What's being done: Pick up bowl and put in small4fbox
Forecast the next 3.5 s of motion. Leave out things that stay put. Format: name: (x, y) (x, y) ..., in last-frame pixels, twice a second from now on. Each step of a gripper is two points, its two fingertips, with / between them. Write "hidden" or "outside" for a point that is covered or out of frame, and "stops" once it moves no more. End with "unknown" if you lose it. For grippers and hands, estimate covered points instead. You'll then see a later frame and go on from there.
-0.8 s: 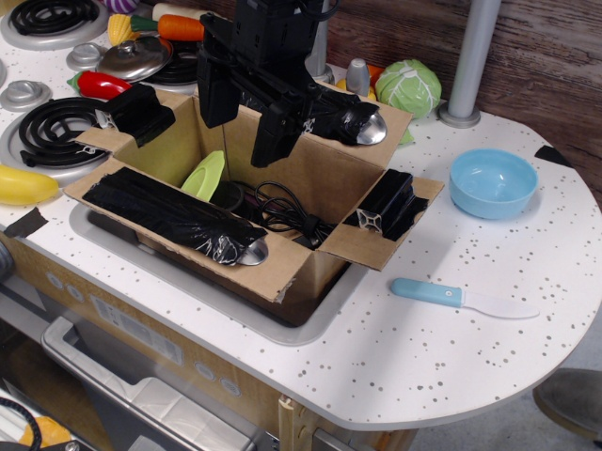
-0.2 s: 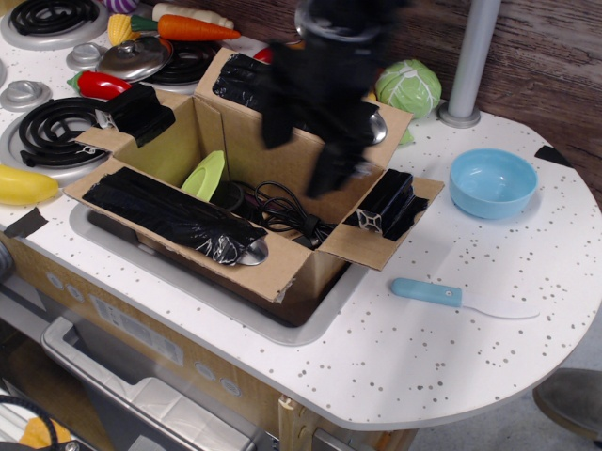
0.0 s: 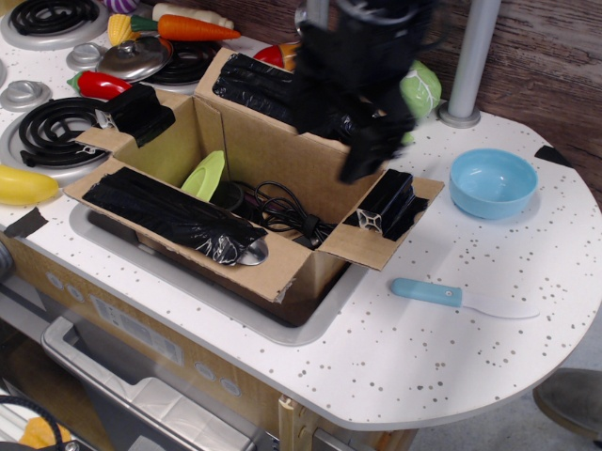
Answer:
light blue bowl: (493, 183) (493, 183) (493, 183) (493, 183) (492, 183) (476, 128) (336, 71) (220, 77)
black robot gripper: (309, 128)/(354, 178) (439, 130)/(489, 182) (501, 150)/(545, 199) (512, 178)/(543, 217) (504, 198)/(518, 225) (495, 144)/(498, 171) (360, 85)/(359, 116) (239, 84)/(242, 117)

